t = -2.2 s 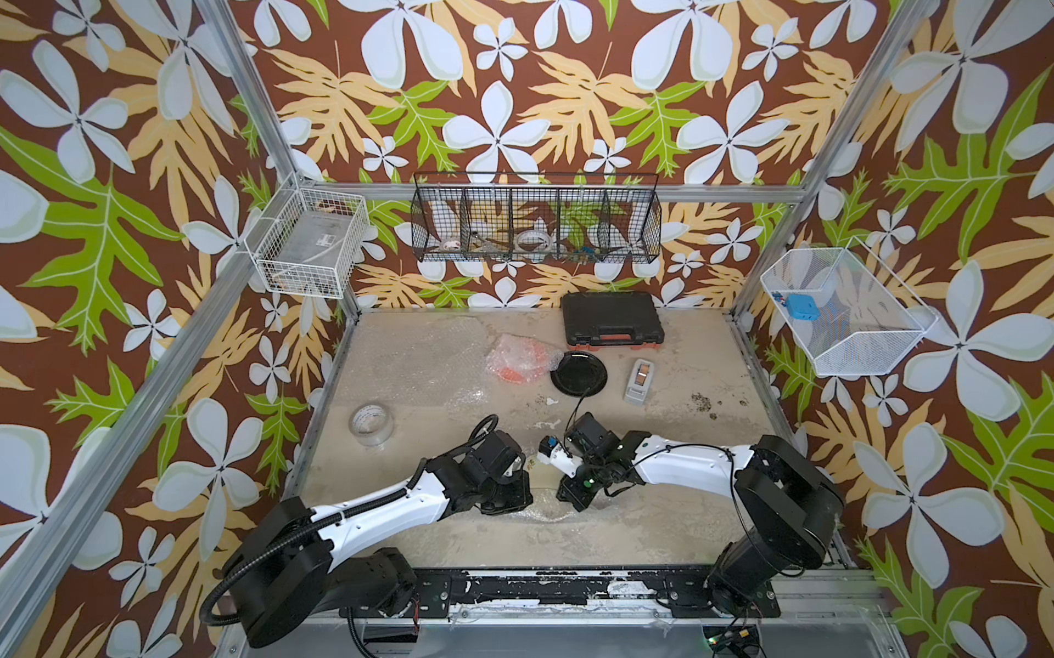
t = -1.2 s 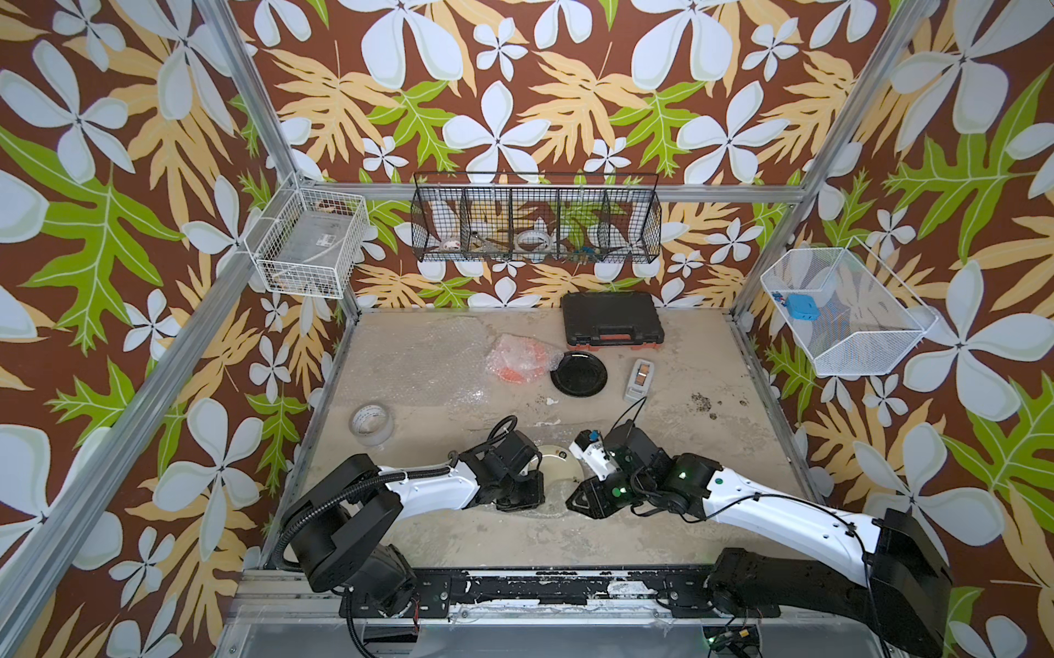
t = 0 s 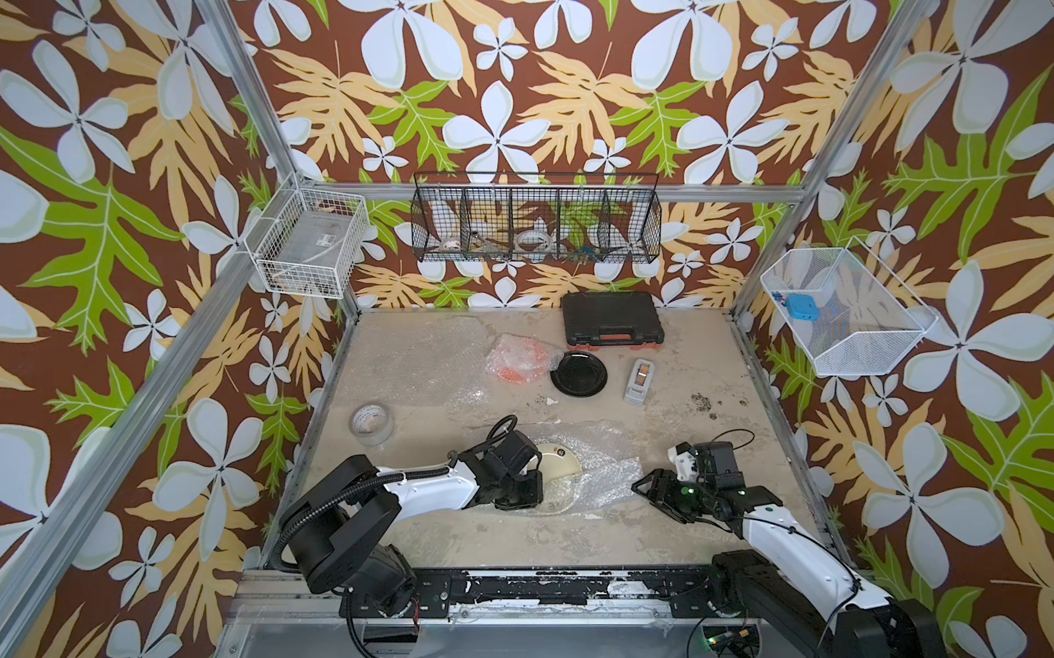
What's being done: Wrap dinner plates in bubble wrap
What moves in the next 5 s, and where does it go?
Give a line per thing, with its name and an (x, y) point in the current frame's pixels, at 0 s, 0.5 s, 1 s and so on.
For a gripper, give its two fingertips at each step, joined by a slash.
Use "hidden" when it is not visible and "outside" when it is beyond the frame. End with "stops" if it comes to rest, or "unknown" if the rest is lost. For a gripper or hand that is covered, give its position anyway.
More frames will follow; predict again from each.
clear bubble wrap sheet: (578, 470) (578, 470) (570, 469) (561, 467) (552, 467) (545, 472) (544, 472) (545, 472) stops
robot's left gripper: (540, 498)/(541, 497) (540, 498)/(542, 497) (540, 498)/(541, 497) (543, 496)/(544, 496) (538, 496)/(538, 495) (536, 494)/(536, 494) (547, 478)/(547, 478) (541, 486)/(541, 486) (557, 459)/(557, 459) (537, 502)/(537, 502) (541, 499)/(541, 499)
robot's right gripper: (633, 488)/(650, 501) (630, 492)/(636, 498) (633, 491)/(634, 492) (604, 473)/(604, 473) (550, 496)/(550, 496) (541, 503)/(541, 503) (543, 503)/(543, 503) (553, 488)/(558, 489) (557, 503)/(557, 503) (556, 501)/(557, 501) (569, 445)/(586, 449)

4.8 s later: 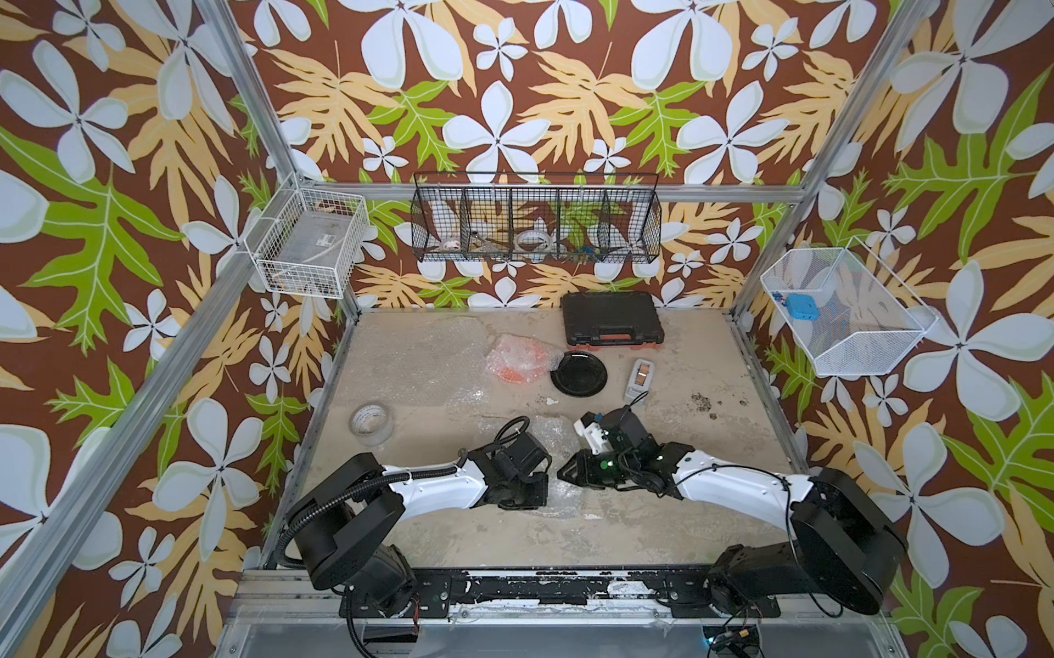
clear bubble wrap sheet: (552, 470) (553, 470) (555, 470) (569, 480) (568, 483) (567, 486) (567, 487) (568, 479) (573, 470) stops
robot's left gripper: (541, 500)/(541, 500) (543, 499)/(543, 499) (543, 498)/(543, 498) (545, 486)/(546, 486) (553, 486)/(554, 486) (555, 467)/(556, 467) (555, 496)/(555, 496) stops
robot's right gripper: (558, 476)/(565, 477) (560, 434)/(579, 436) (571, 424)/(573, 425) (606, 456)/(607, 456) (568, 488)/(568, 488) (564, 494)/(564, 494) (564, 493)/(564, 493) (573, 456)/(584, 458) (609, 421)/(629, 426) (603, 415)/(614, 420) (602, 417)/(614, 424)

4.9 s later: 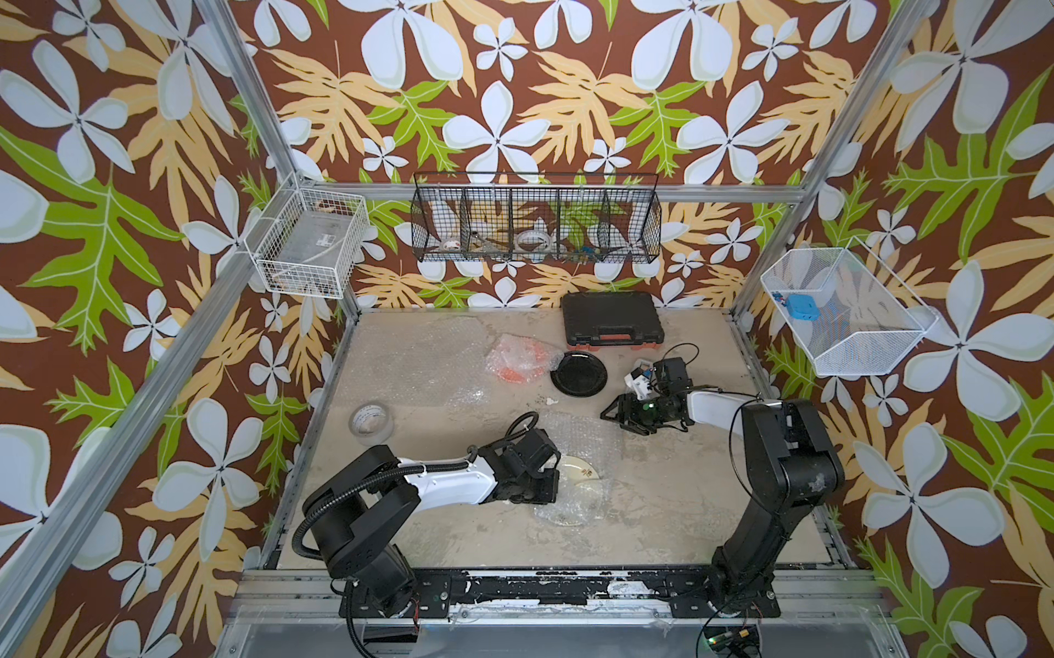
clear bubble wrap sheet: (573, 470) (574, 469) (575, 471) (568, 480) (564, 485) (564, 488) (565, 489) (564, 490) stops
robot's left gripper: (553, 493)/(553, 493) (553, 493)/(553, 493) (555, 495)/(555, 495) (556, 497)/(556, 497) (555, 479)/(555, 479) (556, 497)/(558, 497) (560, 497)/(561, 497) (554, 492)/(557, 491) (562, 435)/(583, 435) (562, 429)/(562, 429) (558, 502)/(558, 502)
robot's right gripper: (602, 417)/(616, 424) (609, 419)/(609, 419) (602, 436)/(602, 436) (561, 503)/(561, 503) (556, 512)/(556, 512) (555, 511)/(556, 511) (566, 499)/(574, 501) (570, 517)/(570, 517) stops

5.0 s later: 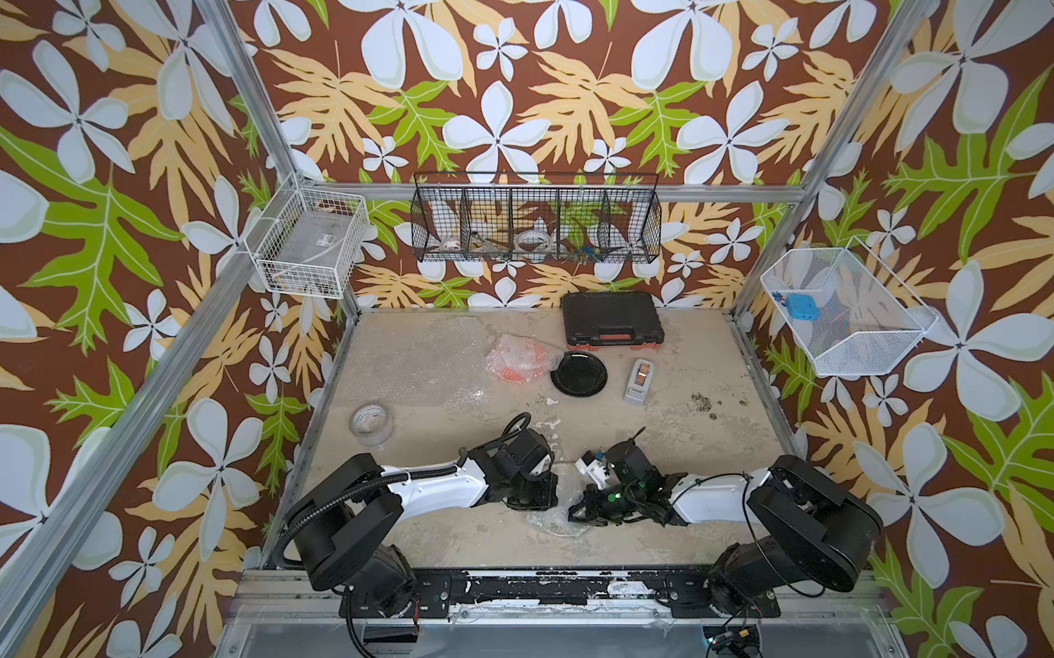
cream dinner plate: (563, 498) (565, 502) (560, 505) (562, 513) (566, 516) (559, 517) (555, 517) (553, 518) (558, 518) (555, 518) (548, 515)
clear bubble wrap sheet: (562, 497) (563, 500) (558, 503) (560, 512) (568, 516) (559, 517) (555, 517) (553, 518) (558, 517) (553, 517) (546, 513)
robot's left gripper: (558, 502)/(558, 502) (564, 511)/(564, 511) (568, 497)/(568, 497) (568, 526)/(568, 526) (573, 526)/(573, 526) (561, 522)/(561, 522) (540, 539)/(545, 539) (563, 494)/(566, 494) (551, 532)/(551, 532) (545, 532)/(545, 532) (543, 536)/(543, 536)
robot's right gripper: (568, 518)/(568, 518) (575, 509)/(578, 509) (577, 518)/(577, 518) (576, 520)/(576, 520) (578, 488)/(588, 488) (575, 524)/(575, 524) (570, 520)/(570, 520) (571, 516)/(571, 516) (567, 509)/(568, 509) (564, 530)/(564, 530) (567, 503)/(568, 503)

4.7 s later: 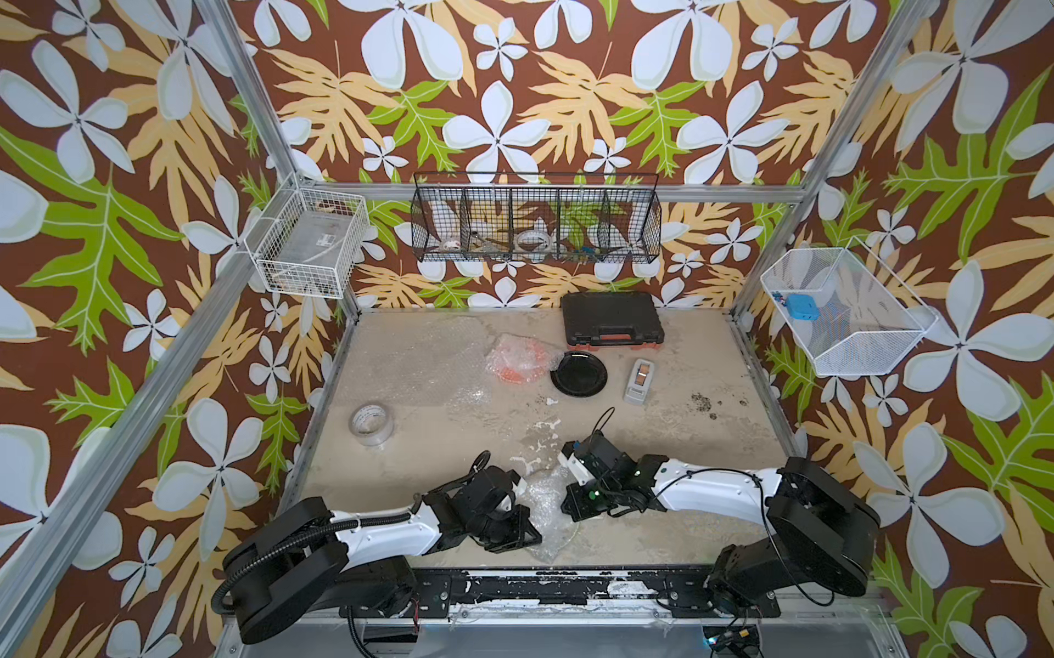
robot's left gripper: (541, 539)/(541, 539) (543, 535)/(543, 535) (545, 528)/(546, 527) (549, 489)/(549, 488) (547, 500)/(548, 500) stops
robot's right gripper: (563, 509)/(564, 509) (546, 520)/(556, 515) (558, 527)/(561, 526) (559, 522)/(559, 522) (584, 507)/(593, 504) (560, 499)/(562, 498) (570, 463)/(576, 463) (642, 378)/(647, 383) (646, 380)/(651, 387) (637, 383)/(642, 389) (633, 381)/(637, 386)

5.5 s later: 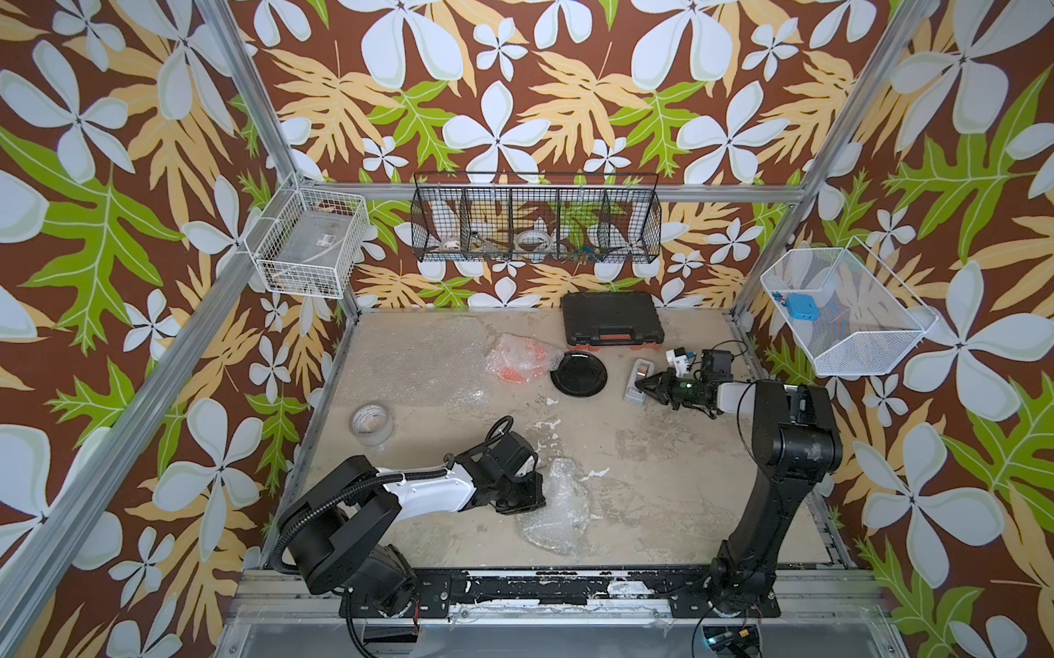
robot's right gripper: (635, 384)/(636, 386) (637, 383)/(637, 383) (634, 392)/(635, 392) (622, 433)/(622, 434) (618, 460)/(618, 460) (628, 427)/(632, 433) (634, 399)/(639, 407) (630, 398)/(634, 404) stops

